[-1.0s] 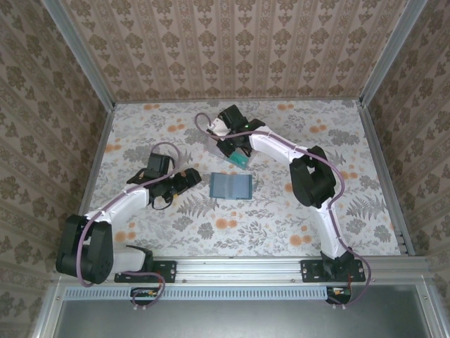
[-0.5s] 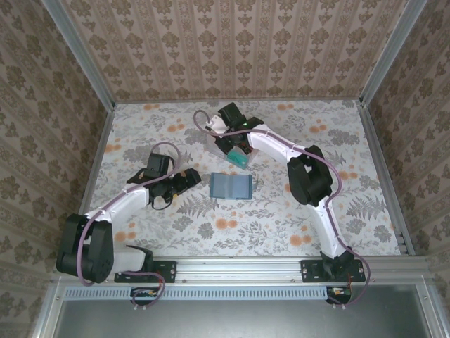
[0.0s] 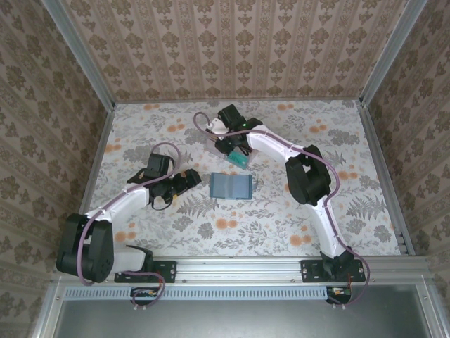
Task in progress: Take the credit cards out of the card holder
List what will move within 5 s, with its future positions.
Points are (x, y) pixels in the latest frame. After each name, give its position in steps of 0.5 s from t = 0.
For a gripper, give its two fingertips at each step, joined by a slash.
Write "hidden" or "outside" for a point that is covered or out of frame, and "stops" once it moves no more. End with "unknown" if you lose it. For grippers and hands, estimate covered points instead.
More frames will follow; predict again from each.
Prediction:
robot's left gripper: (179, 193)/(197, 181) (180, 194)/(198, 182) (200, 189)/(210, 185) (212, 187)/(219, 185) (217, 188)/(223, 186) (207, 175)/(218, 171) (136, 166)/(160, 155) (121, 175)/(147, 168) (130, 166)/(155, 164) (137, 162)/(161, 162) (133, 159)/(158, 158)
robot's right gripper: (220, 147)/(222, 144) (223, 148)/(231, 142) (239, 175)/(250, 173) (236, 188)/(245, 188) (236, 187)/(245, 188) (237, 170)/(251, 170) (292, 141)/(320, 143) (318, 158)/(344, 165) (309, 155)/(335, 158) (302, 157)/(327, 157) (304, 155)/(329, 156)

